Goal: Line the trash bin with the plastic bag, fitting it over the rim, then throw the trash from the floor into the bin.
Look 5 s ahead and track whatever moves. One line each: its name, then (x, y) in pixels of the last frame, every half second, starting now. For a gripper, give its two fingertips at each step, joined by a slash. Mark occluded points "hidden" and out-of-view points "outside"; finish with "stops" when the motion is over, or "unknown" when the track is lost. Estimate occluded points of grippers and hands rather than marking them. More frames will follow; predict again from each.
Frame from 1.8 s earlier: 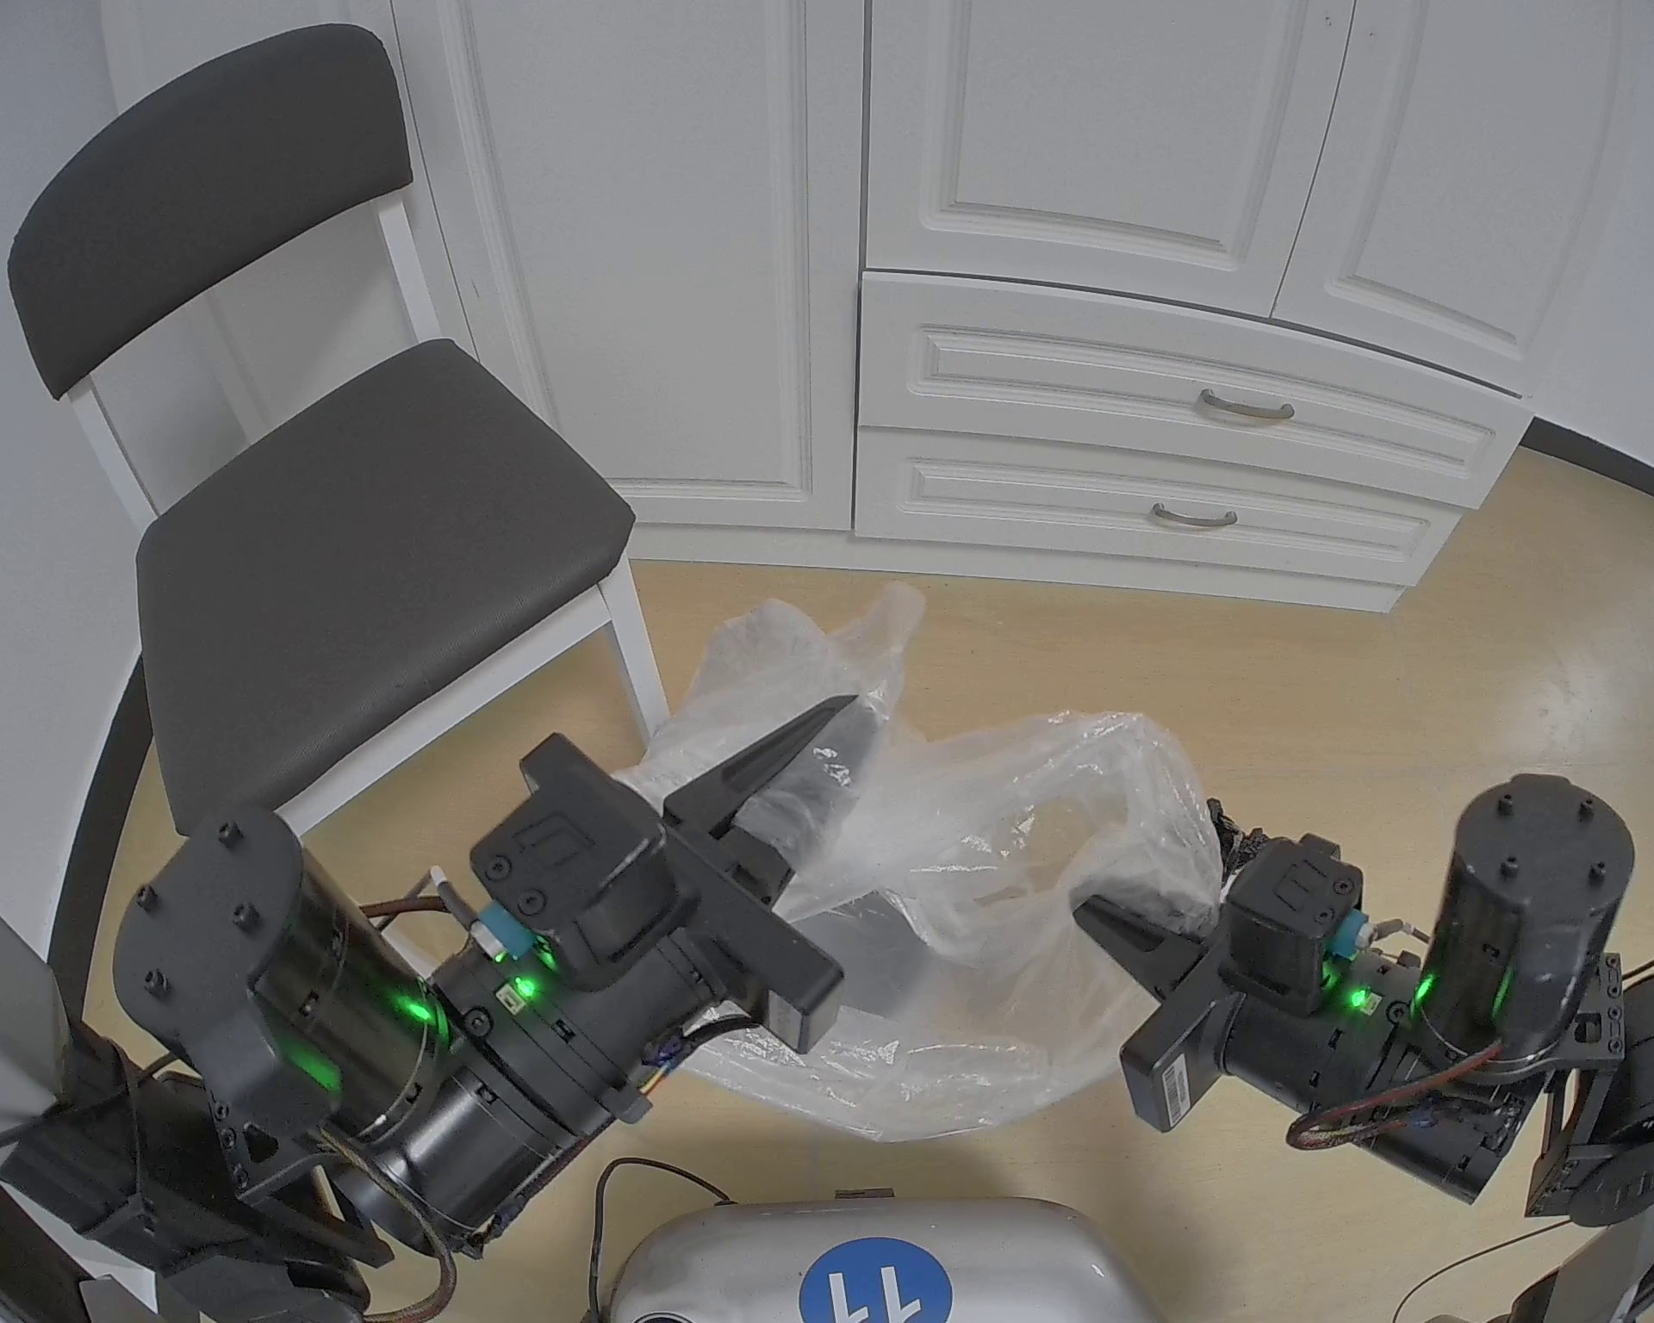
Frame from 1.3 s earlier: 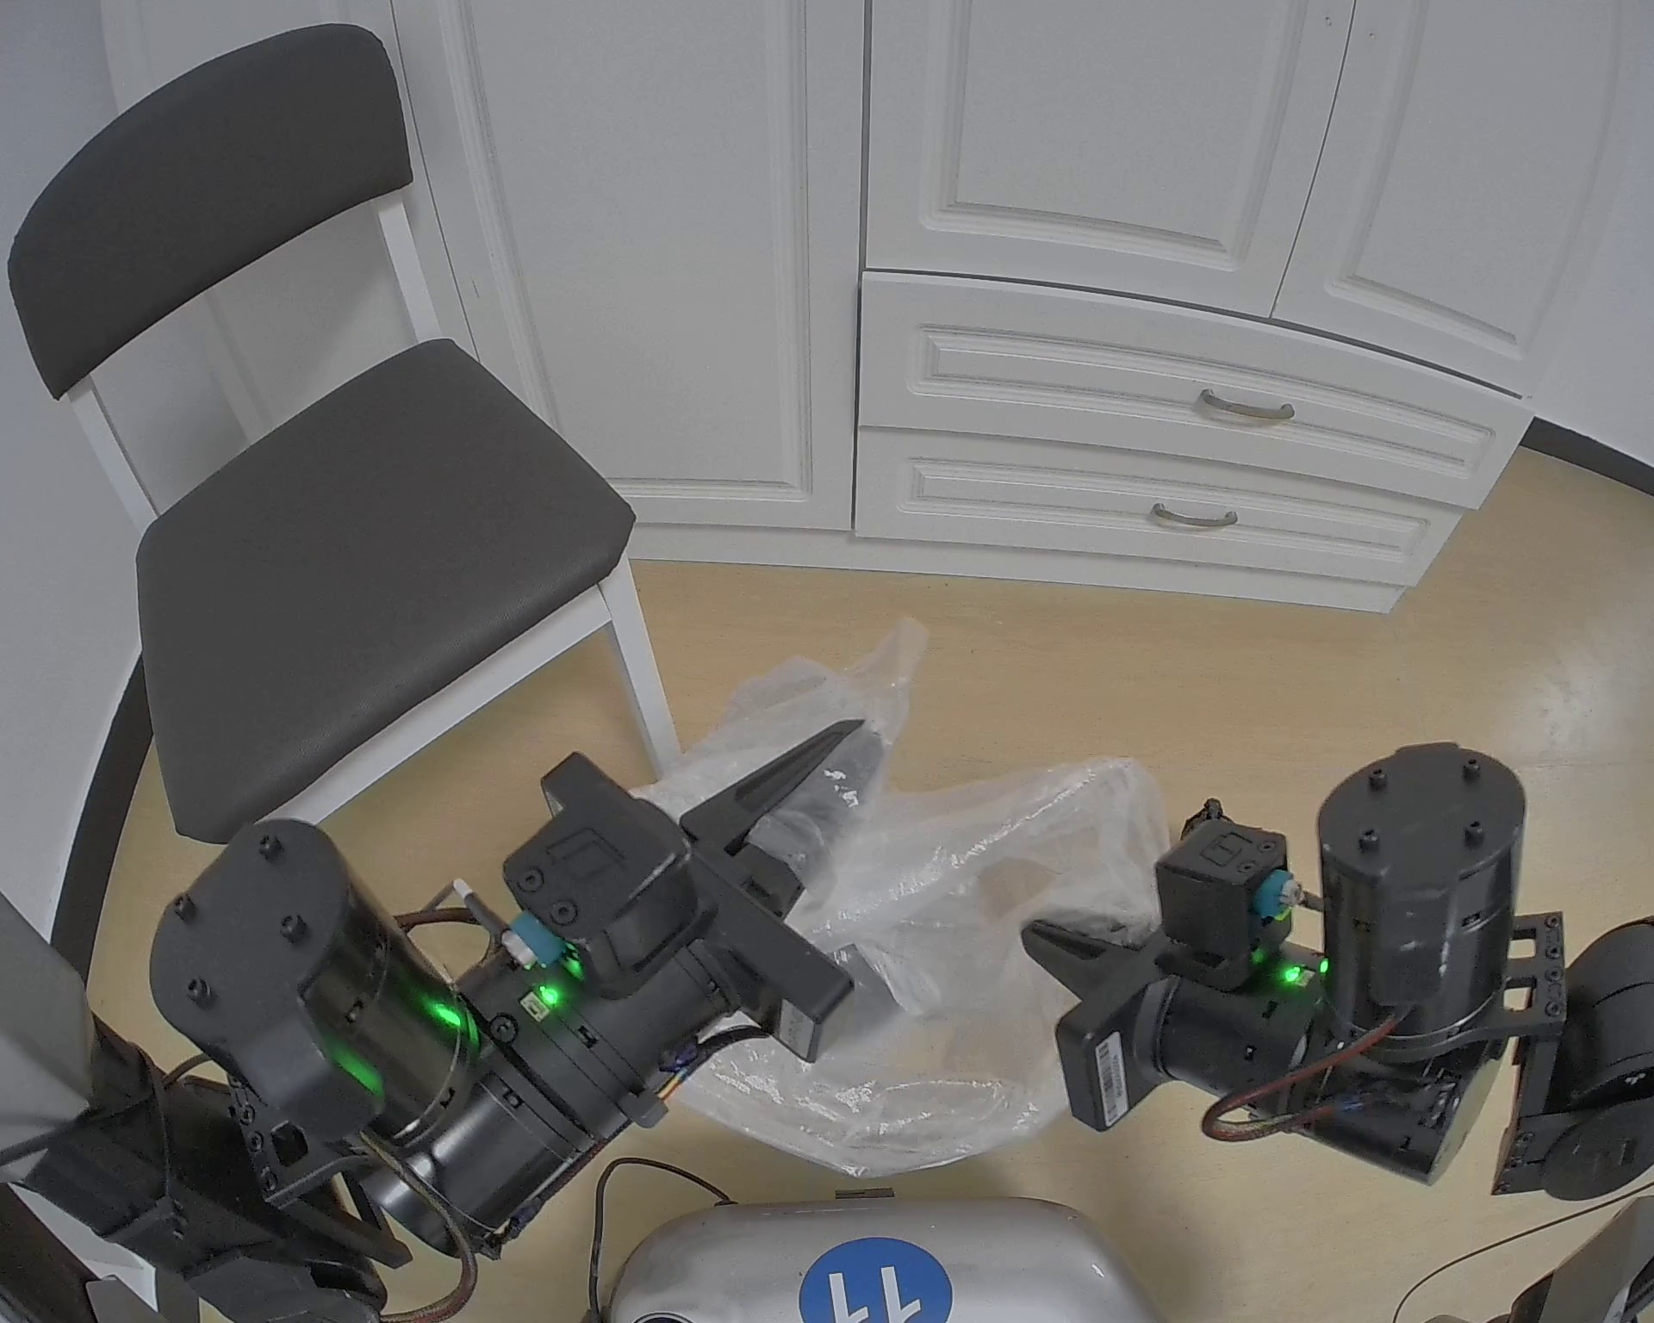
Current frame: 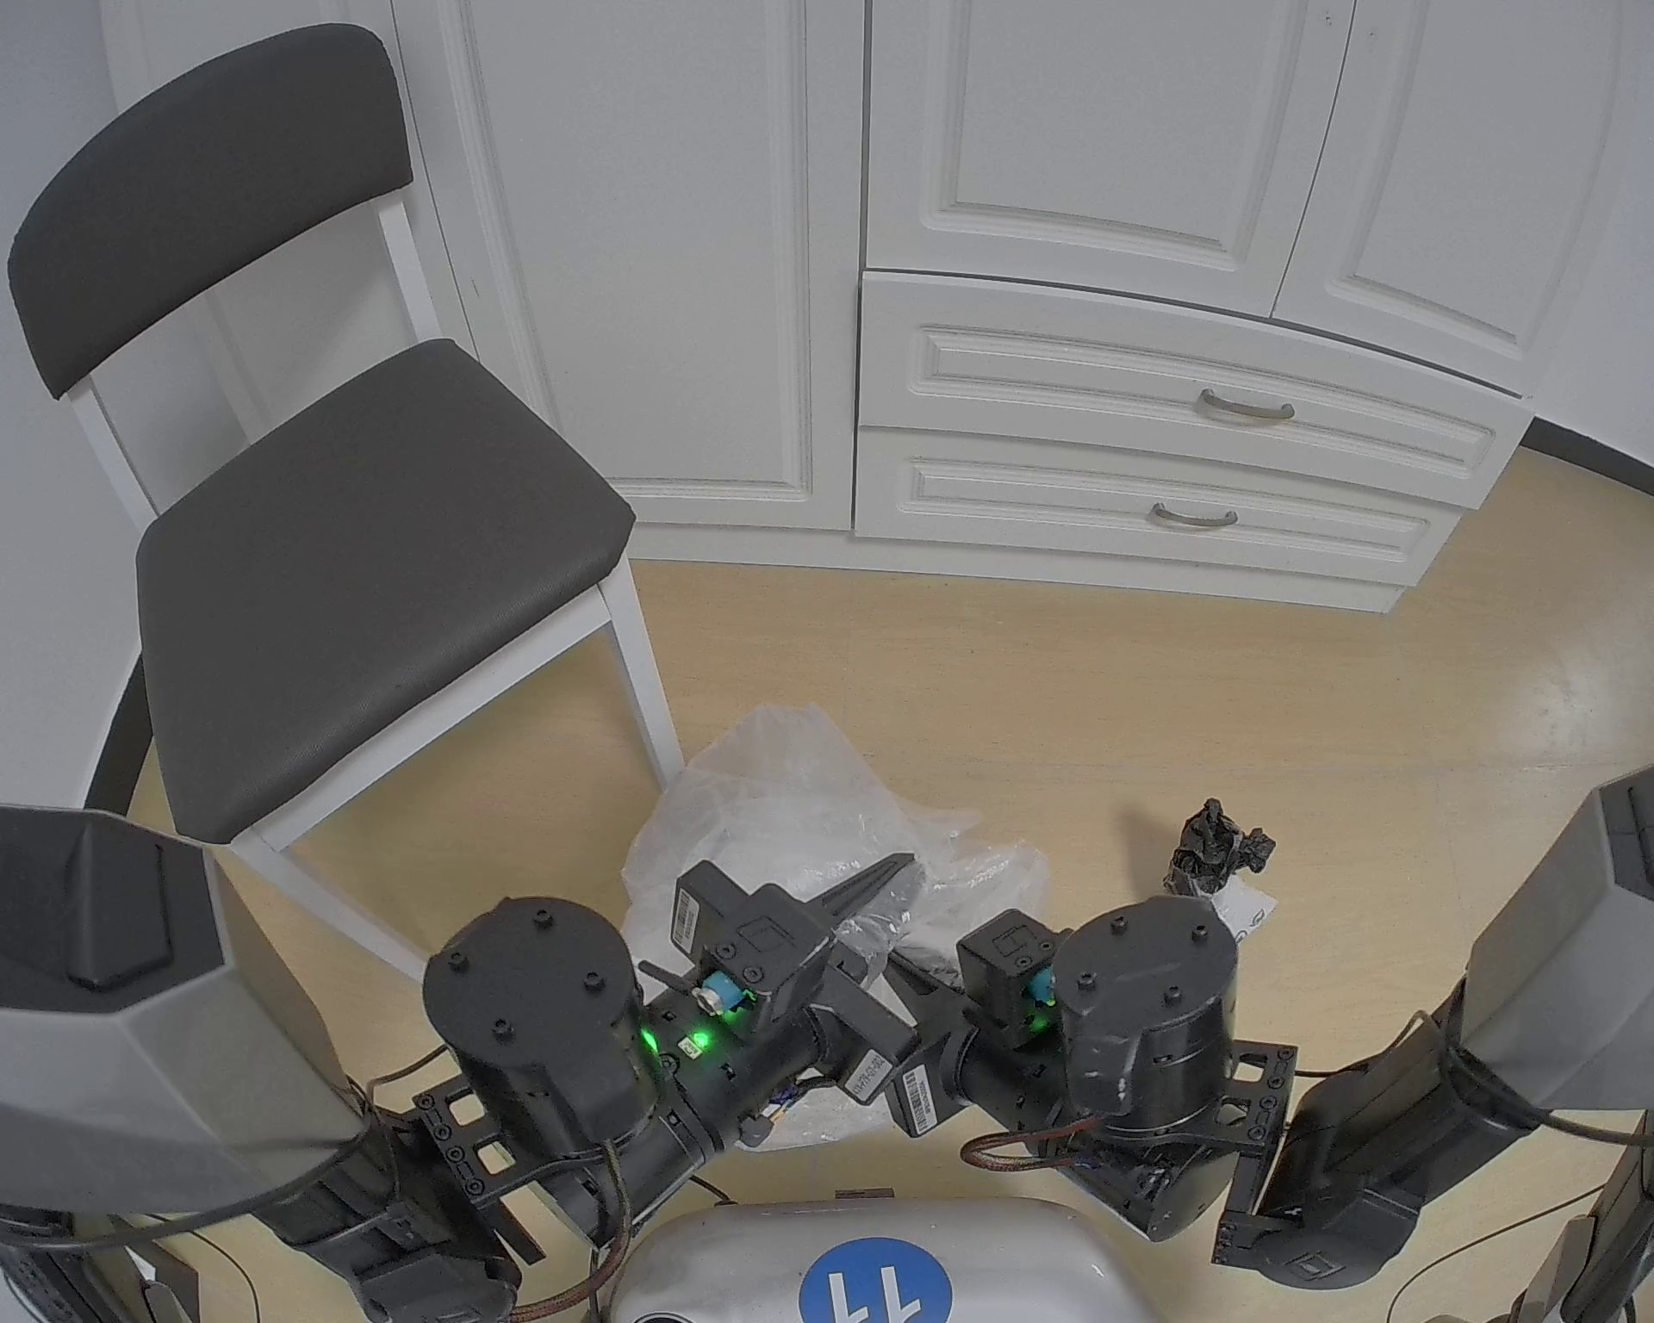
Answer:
clear plastic bag: (811, 920) (822, 935) (817, 941) (816, 938) (810, 927) (805, 913) (805, 909) (811, 919) (811, 928) (811, 937) (811, 959)
robot's left gripper: (905, 864)/(914, 871) (911, 906)/(919, 912) (909, 921)/(916, 926) (897, 883)/(904, 887) (840, 842)/(847, 844) (779, 787)/(786, 789) (763, 762)/(771, 764) (735, 792)/(742, 794) (674, 803)/(680, 805) (638, 826)/(645, 830) (613, 865)/(619, 869)
robot's right gripper: (888, 957)/(896, 952) (879, 969)/(886, 965) (878, 960)/(885, 956) (881, 957)/(887, 954) (873, 928)/(879, 925) (867, 869)/(874, 867) (871, 872)/(877, 871) (949, 898)/(955, 896) (1010, 882)/(1015, 879) (1030, 873)/(1035, 871) (1052, 939)/(1057, 935)

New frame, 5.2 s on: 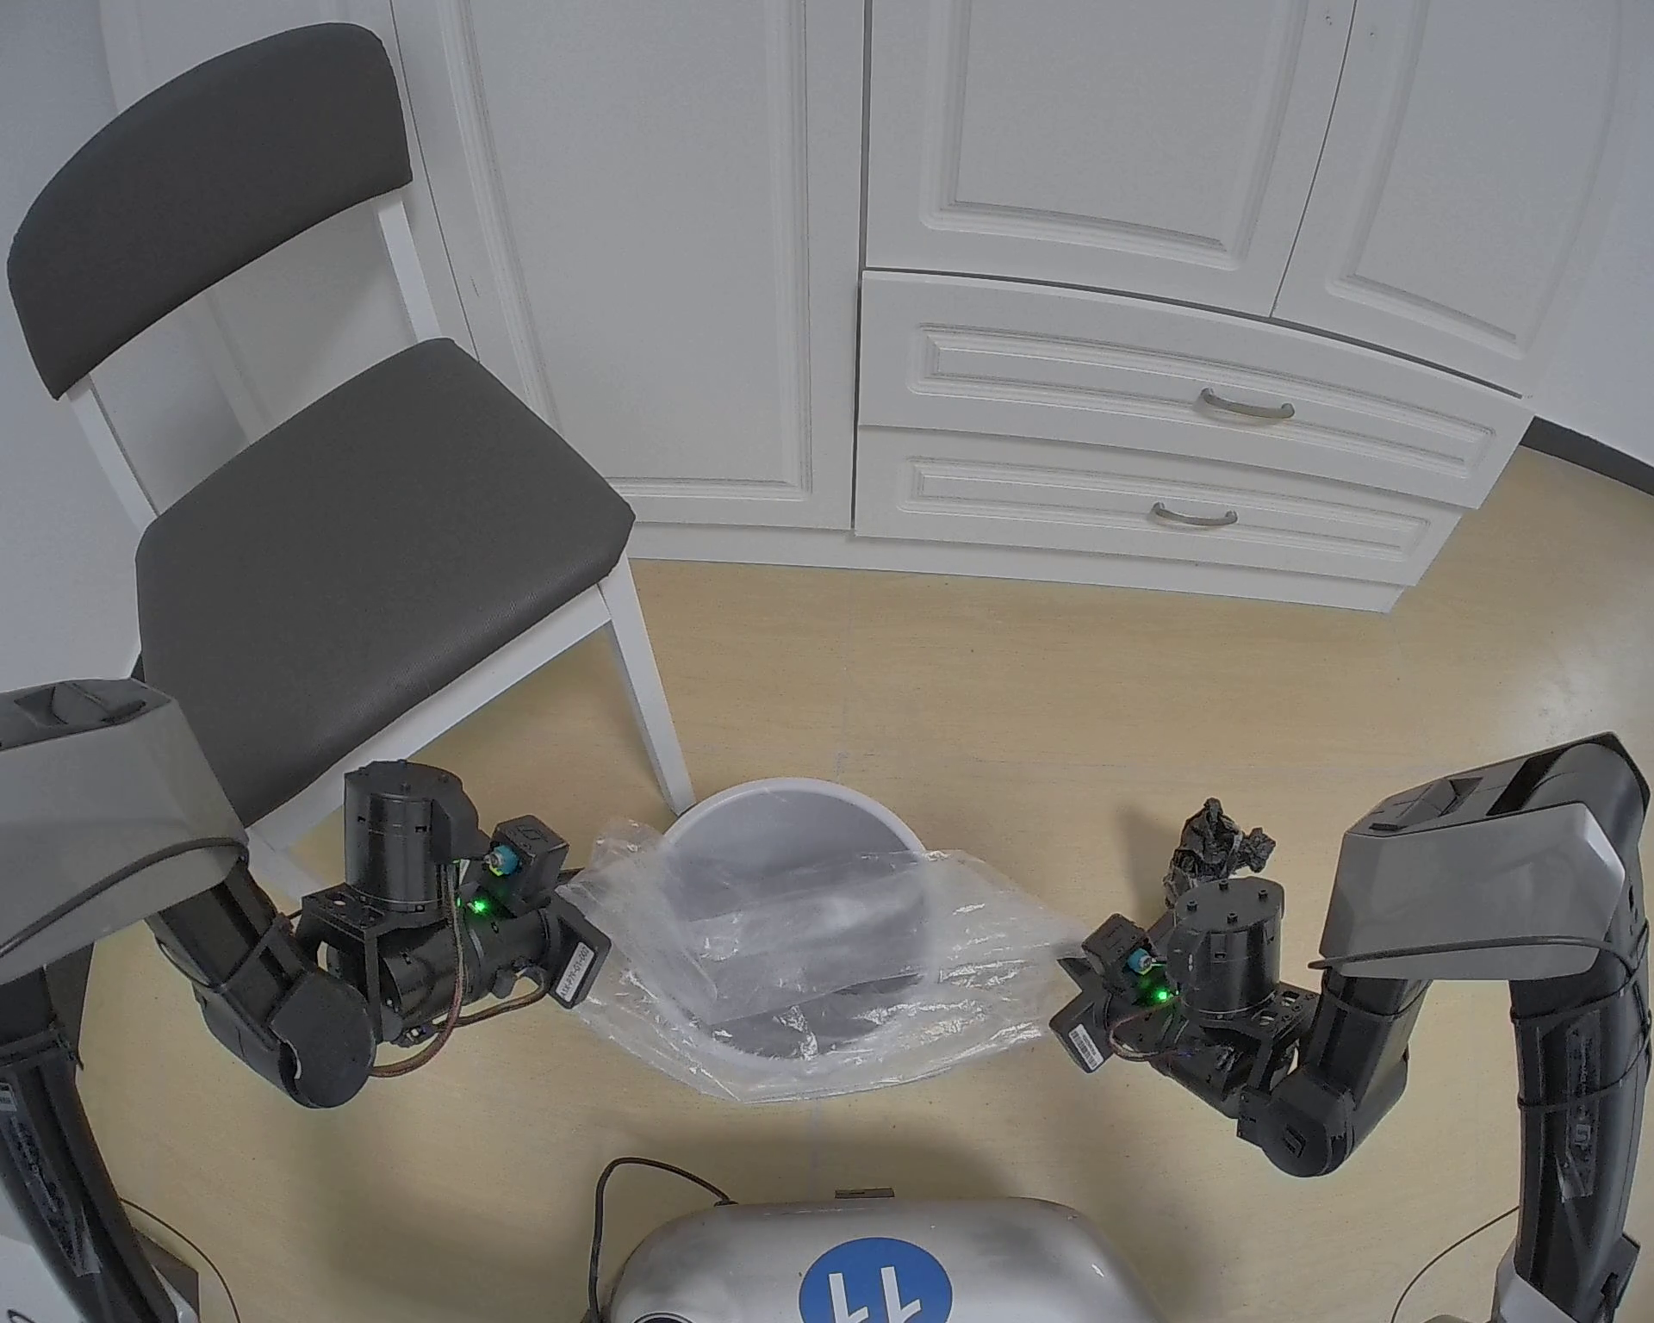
clear plastic bag: (811, 972) (814, 974) (819, 1005) (815, 985) (812, 963) (814, 965) (815, 986) (820, 994) (824, 1003) stops
robot's left gripper: (597, 879)/(603, 883) (585, 879)/(591, 884) (598, 926)/(603, 932) (624, 932)/(630, 937) (641, 856)/(647, 859) (611, 878)/(617, 882) (544, 910)/(550, 916) (559, 951)/(564, 958) (612, 931)/(617, 937) (614, 954)/(619, 958) (592, 945)/(597, 950)
robot's right gripper: (1063, 950)/(1068, 946) (1086, 966)/(1091, 961) (1073, 1025)/(1078, 1020) (1053, 1031)/(1057, 1025) (1037, 937)/(1042, 933) (1081, 956)/(1086, 951) (1131, 990)/(1136, 984) (1118, 1025)/(1122, 1019) (1075, 1021)/(1080, 1016) stops

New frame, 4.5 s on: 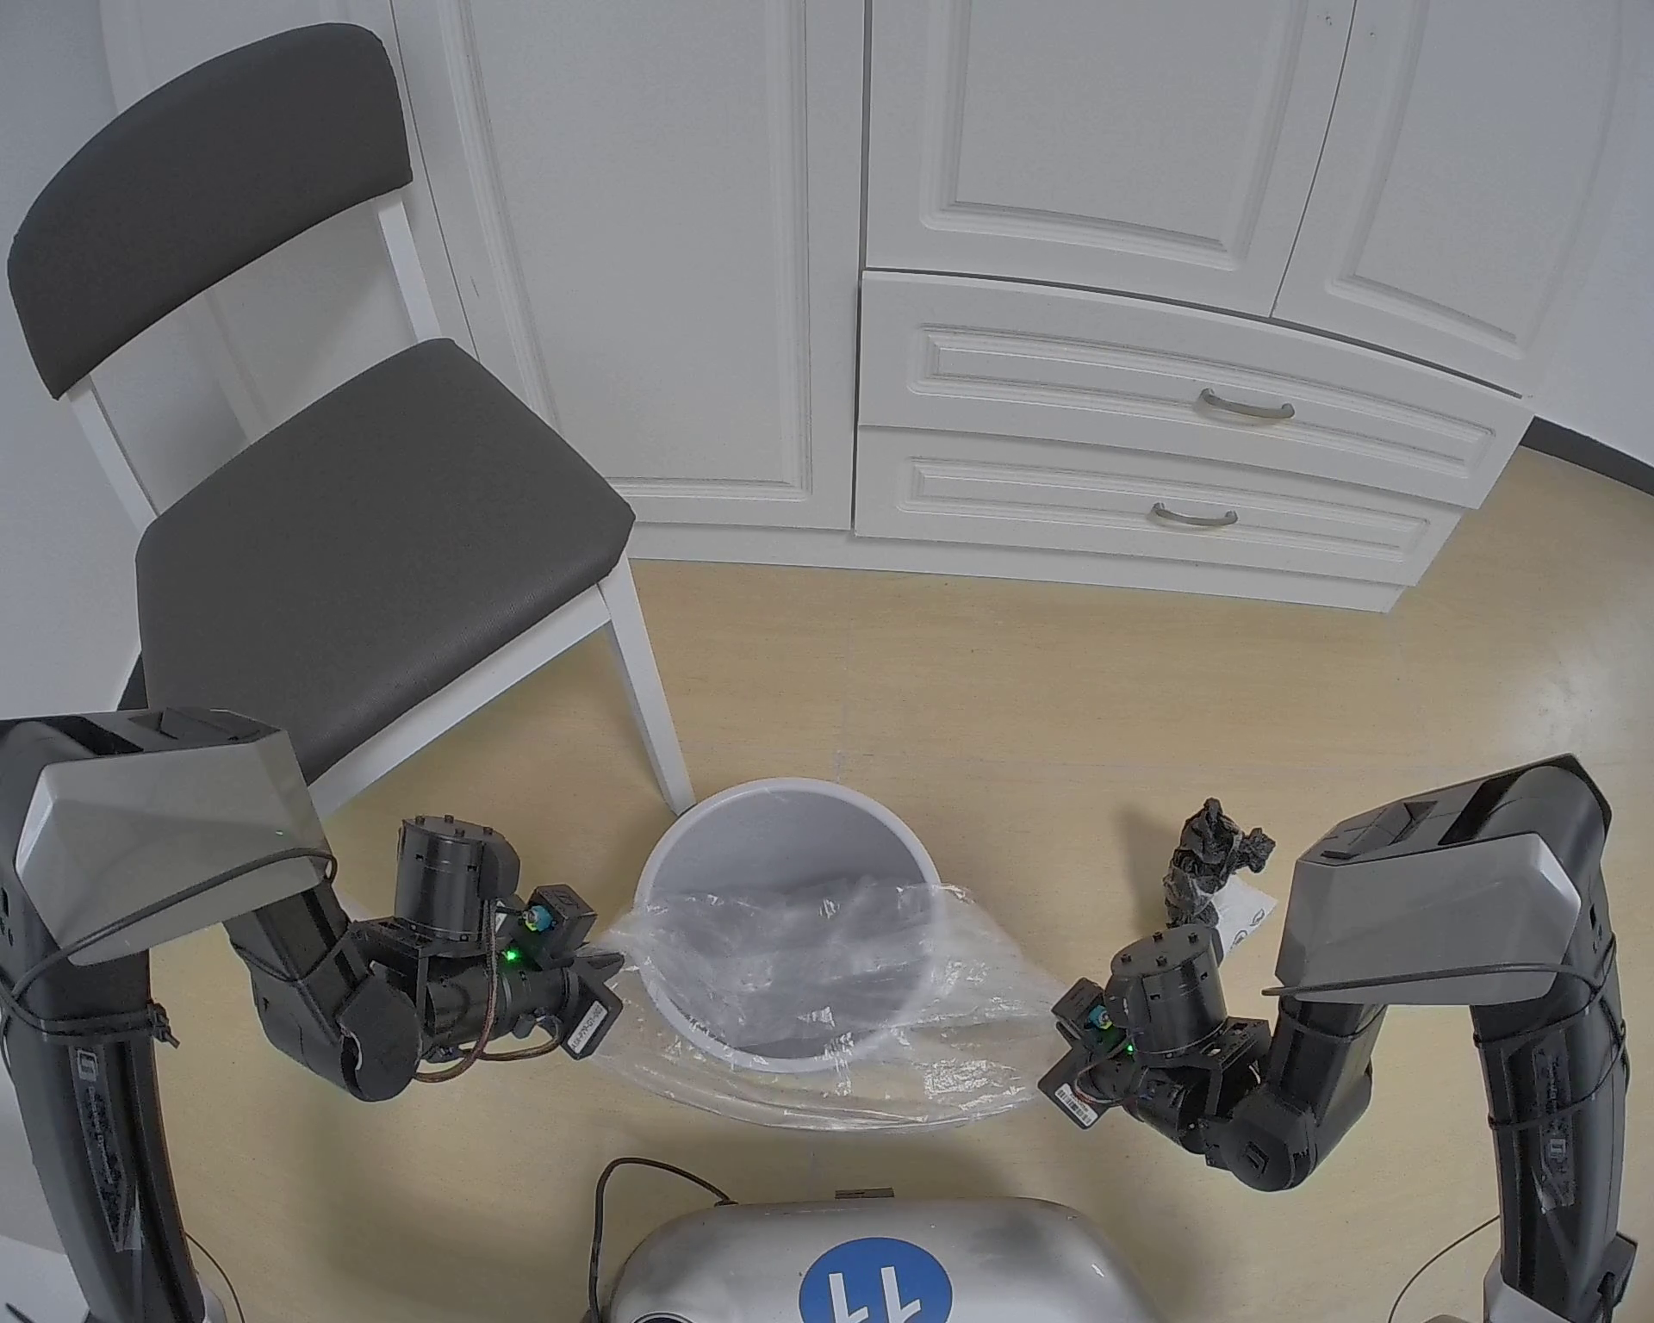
clear plastic bag: (824, 1005) (822, 1008) (820, 1011) (826, 1015) (842, 1014) (852, 1006) (856, 1002) (858, 1007) (848, 1008) (833, 1004) (813, 1000)
robot's left gripper: (614, 954)/(619, 958) (592, 945)/(597, 950) (592, 943)/(597, 947) (595, 934)/(600, 939) (594, 929)/(600, 934) (595, 931)/(600, 936) (575, 928)/(580, 932) (572, 931)/(577, 936) (575, 931)/(580, 935) (586, 922)/(591, 927) (581, 915)/(605, 938)
robot's right gripper: (1066, 1021)/(1071, 1016) (1071, 1032)/(1075, 1028) (1062, 1039)/(1084, 1017) (994, 1079)/(1064, 985) (1064, 1055)/(1112, 955) (1065, 1062)/(1103, 955) (1100, 1054)/(1131, 932) (1136, 1018)/(1167, 897) (1122, 1003)/(1156, 882) (948, 982)/(1052, 876) (786, 1036)/(909, 943)

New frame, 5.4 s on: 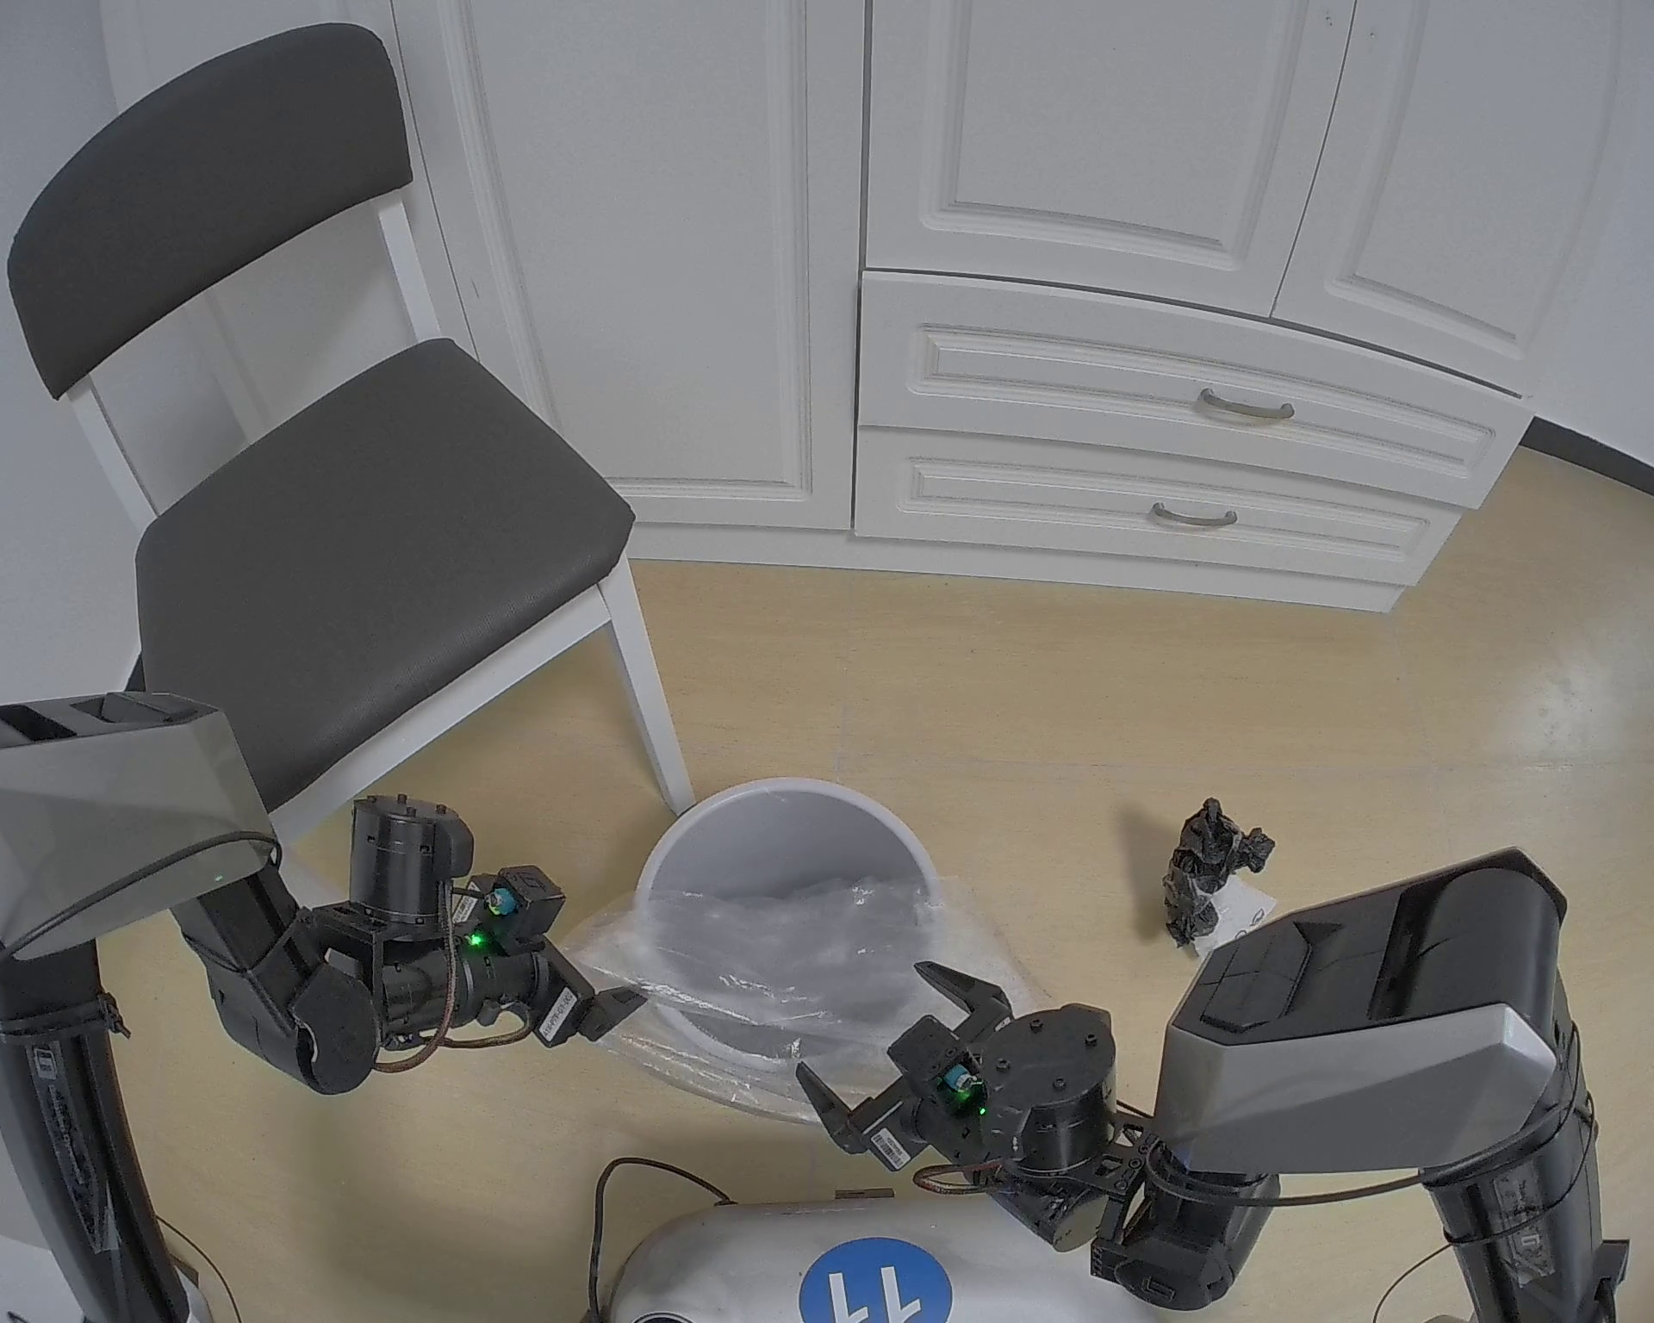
clear plastic bag: (809, 1000) (809, 1000) (806, 992) (801, 972) (806, 889) stops
robot's left gripper: (556, 894)/(645, 985) (555, 894)/(644, 986) (558, 878)/(650, 973) (548, 813)/(650, 922) (515, 742)/(629, 863) (504, 724)/(621, 847) (506, 732)/(623, 857) (518, 737)/(634, 864) (566, 769)/(695, 841) (589, 779)/(723, 810) (598, 795)/(722, 823)
robot's right gripper: (806, 1066)/(919, 971) (819, 1025)/(908, 960) (849, 945)/(855, 941) (823, 852)/(828, 849) (813, 676)/(820, 674) (799, 689)/(806, 688) (709, 677)/(841, 642) (772, 771)/(910, 713) (929, 875)/(1071, 845) (893, 763)/(1012, 814) (889, 809)/(999, 854)

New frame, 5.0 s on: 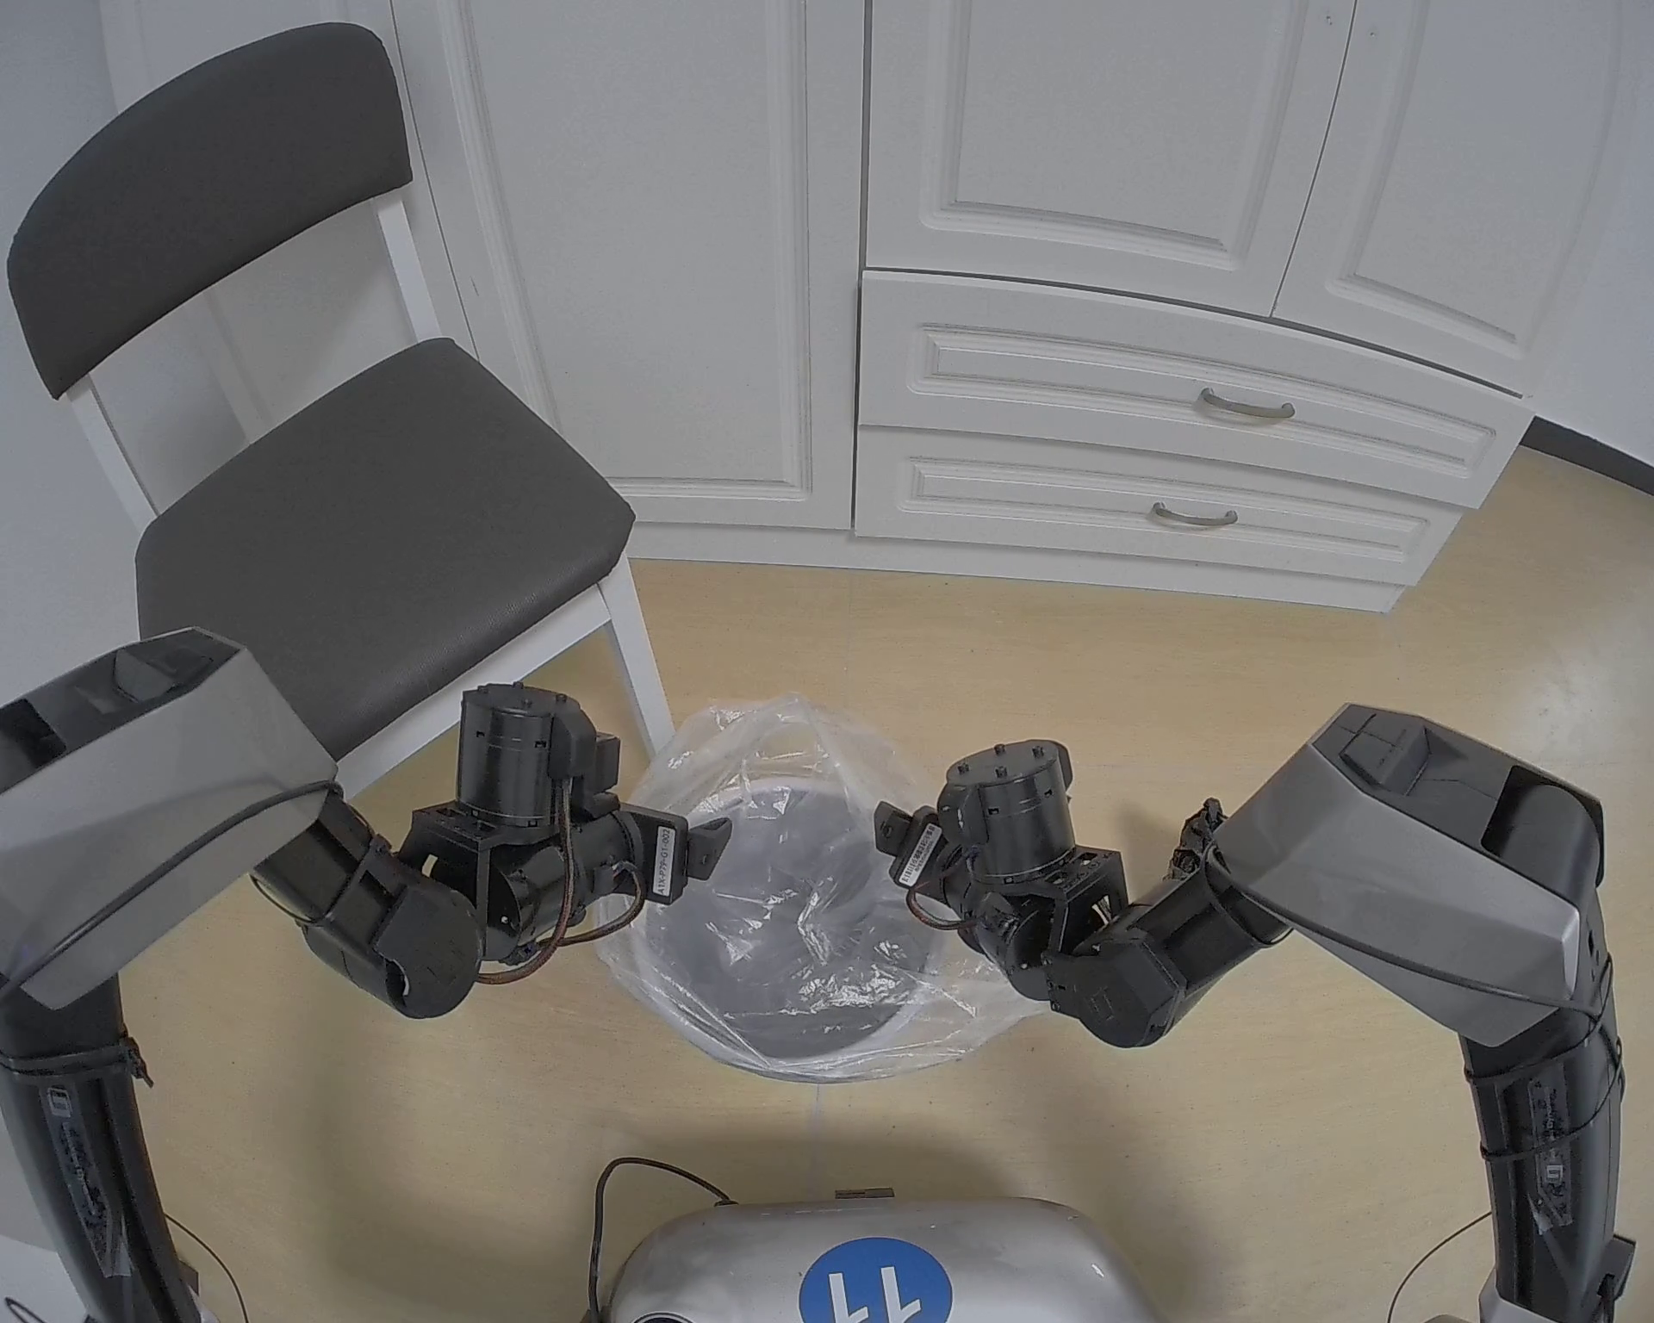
clear plastic bag: (806, 894) (809, 898) (809, 901) (809, 908) (809, 917) (809, 928) (811, 941) stops
robot's left gripper: (598, 795)/(722, 823) (566, 792)/(685, 814) (555, 765)/(672, 781) (546, 764)/(660, 777) (538, 771)/(647, 782) (542, 792)/(648, 803) (540, 836)/(645, 850) (538, 835)/(643, 851) (519, 815)/(625, 849) (533, 869)/(633, 910) (544, 884)/(642, 921)
robot's right gripper: (889, 809)/(999, 854) (913, 802)/(1017, 849) (937, 778)/(1032, 829) (936, 798)/(1029, 845) (949, 792)/(1040, 839) (948, 799)/(1038, 846) (948, 817)/(1039, 862) stops

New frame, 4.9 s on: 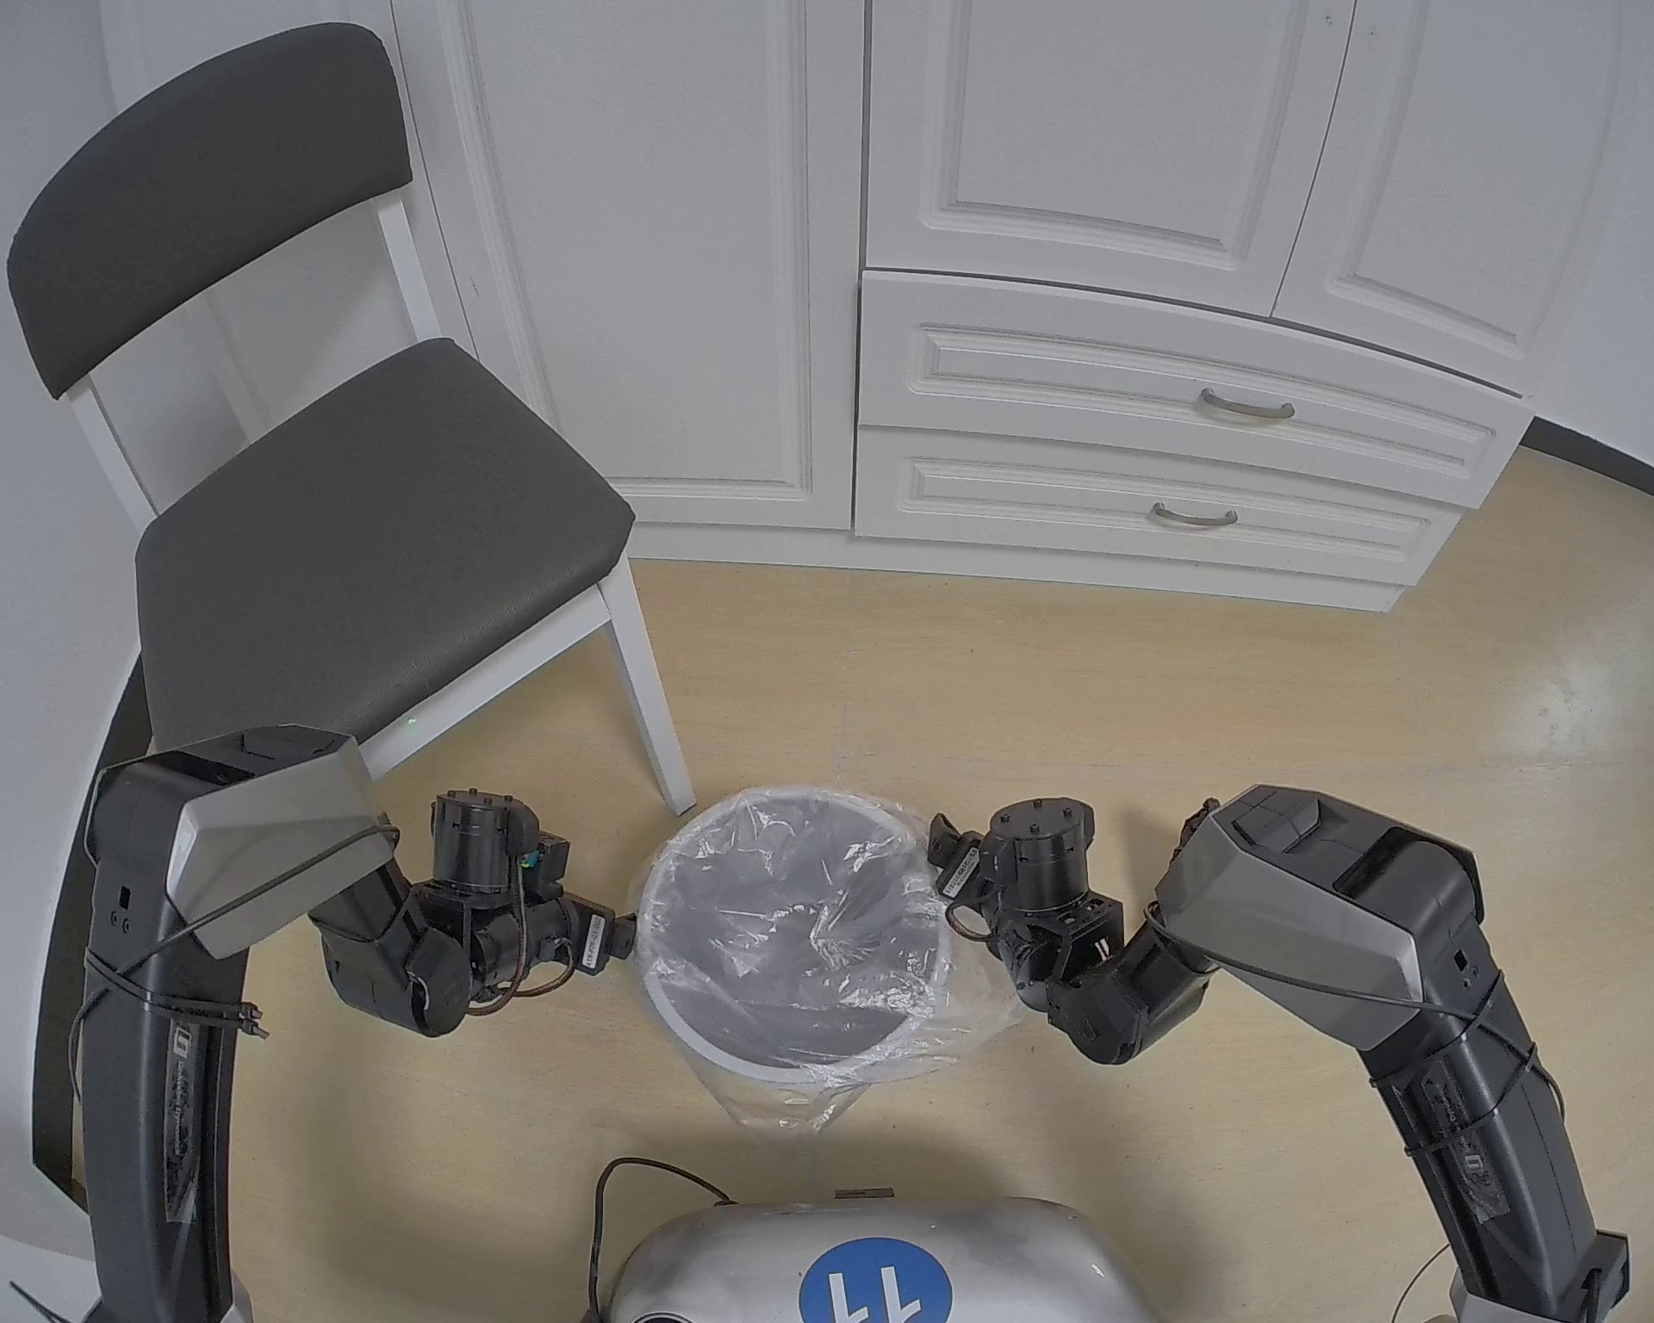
robot's left gripper: (542, 878)/(641, 916) (546, 892)/(645, 922) (518, 830)/(623, 868) (536, 756)/(655, 806) (472, 627)/(599, 647) (482, 651)/(607, 680) (488, 663)/(613, 696) (491, 674)/(615, 711) (493, 664)/(618, 708) (498, 686)/(622, 733) (502, 690)/(626, 738)
robot's right gripper: (942, 823)/(1034, 866) (943, 823)/(1035, 866) (956, 858)/(1064, 877) (942, 905)/(1064, 896) (907, 891)/(1034, 882) (852, 928)/(982, 926) (840, 909)/(964, 947) (833, 1006)/(962, 1026) (804, 1085)/(942, 1089) (789, 1113)/(926, 1115) (774, 1058)/(903, 1080)

